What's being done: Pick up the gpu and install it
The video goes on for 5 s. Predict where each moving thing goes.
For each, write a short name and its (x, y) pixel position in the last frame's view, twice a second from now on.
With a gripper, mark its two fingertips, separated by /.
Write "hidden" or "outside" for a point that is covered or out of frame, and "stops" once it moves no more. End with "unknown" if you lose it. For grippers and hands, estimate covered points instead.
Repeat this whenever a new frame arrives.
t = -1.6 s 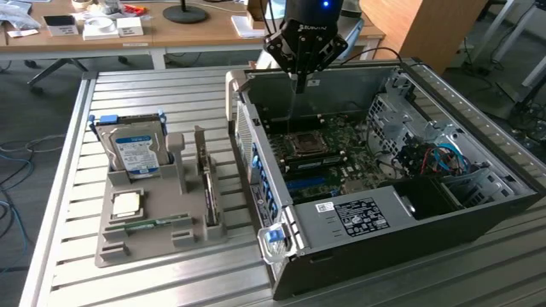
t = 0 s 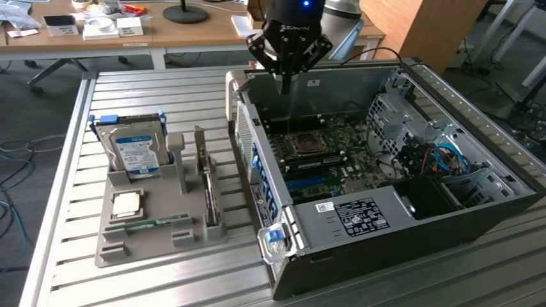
gripper: (283, 87)/(283, 87) (274, 88)/(274, 88) (265, 89)/(264, 89) (255, 90)/(254, 90) (245, 92)/(244, 92) (233, 93)/(232, 93) (223, 94)/(223, 94) (219, 95)/(218, 95) (218, 95)/(218, 95) (216, 95)/(216, 95) (212, 96)/(212, 96)

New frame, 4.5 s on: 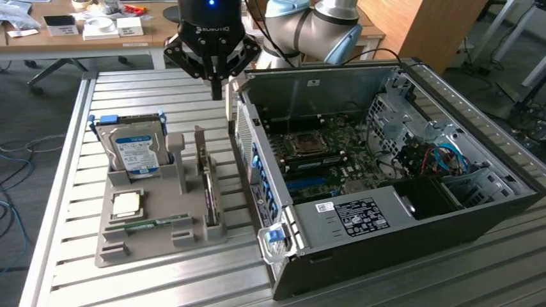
gripper: (216, 95)/(216, 95) (212, 96)/(212, 96) (209, 96)/(209, 96) (206, 97)/(206, 97) (205, 97)/(205, 97) (205, 100)/(204, 100) (206, 106)/(205, 106) (207, 112)/(206, 112) (208, 117)/(207, 117) (206, 121)/(206, 121) (203, 123)/(203, 123)

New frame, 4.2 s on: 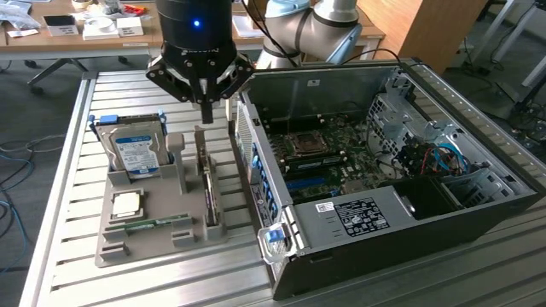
gripper: (208, 119)/(207, 119) (204, 121)/(204, 121) (203, 124)/(202, 124) (202, 124)/(202, 124) (201, 125)/(201, 125) (200, 126)/(200, 126) (200, 126)/(200, 126) (200, 126)/(200, 126) (201, 126)/(199, 126) (208, 125)/(192, 127) (213, 124)/(186, 127)

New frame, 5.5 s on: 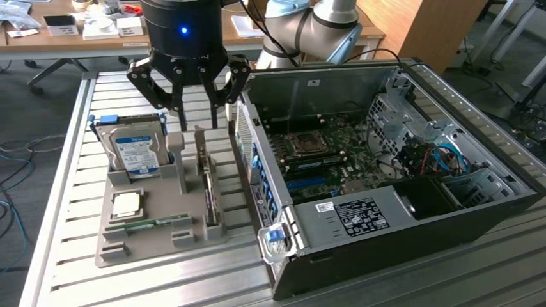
gripper: (213, 124)/(186, 127) (213, 124)/(186, 127) (213, 127)/(186, 129) (214, 130)/(187, 132) (214, 130)/(187, 133) (214, 131)/(187, 133) (214, 132)/(187, 134) (214, 134)/(188, 137) (214, 136)/(188, 139) stops

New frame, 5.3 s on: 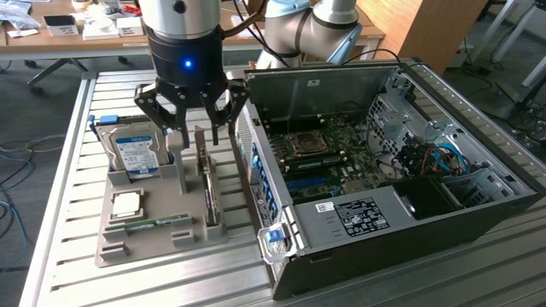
gripper: (215, 141)/(189, 143) (215, 144)/(189, 146) (215, 146)/(190, 148) (215, 146)/(190, 149) (215, 146)/(190, 149) (215, 147)/(190, 150) (216, 147)/(190, 150) (216, 148)/(190, 151) stops

